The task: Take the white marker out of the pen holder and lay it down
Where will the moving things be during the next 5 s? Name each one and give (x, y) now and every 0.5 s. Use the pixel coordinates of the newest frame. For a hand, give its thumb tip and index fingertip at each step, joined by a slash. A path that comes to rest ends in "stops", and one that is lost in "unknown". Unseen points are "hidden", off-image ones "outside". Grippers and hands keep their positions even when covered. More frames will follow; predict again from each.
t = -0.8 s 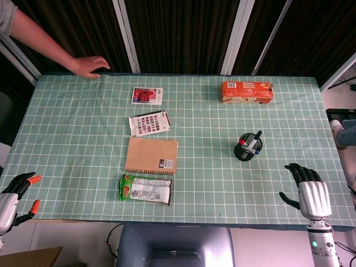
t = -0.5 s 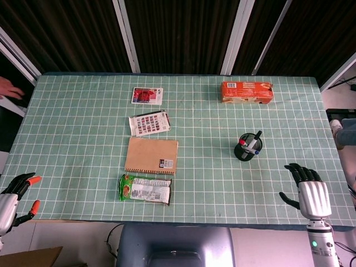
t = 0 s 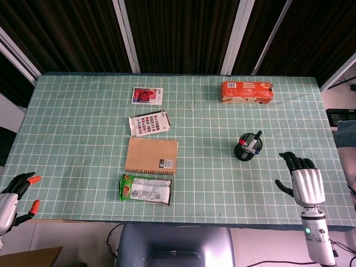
white marker with blue cap: (249, 150) (249, 150) (249, 150) (249, 150) (249, 150) (249, 149) (240, 156) (239, 167) hidden (236, 167) (236, 167)
right robot hand: (275, 180)/(279, 154) (262, 166)/(263, 147) (253, 156)/(253, 144) (251, 154)/(251, 145) (251, 154)/(251, 146) (251, 154)/(251, 147) (242, 162)/(243, 152) (241, 171)/(241, 162) (243, 173)/(240, 161) (241, 170)/(235, 149) (264, 172)/(264, 143)

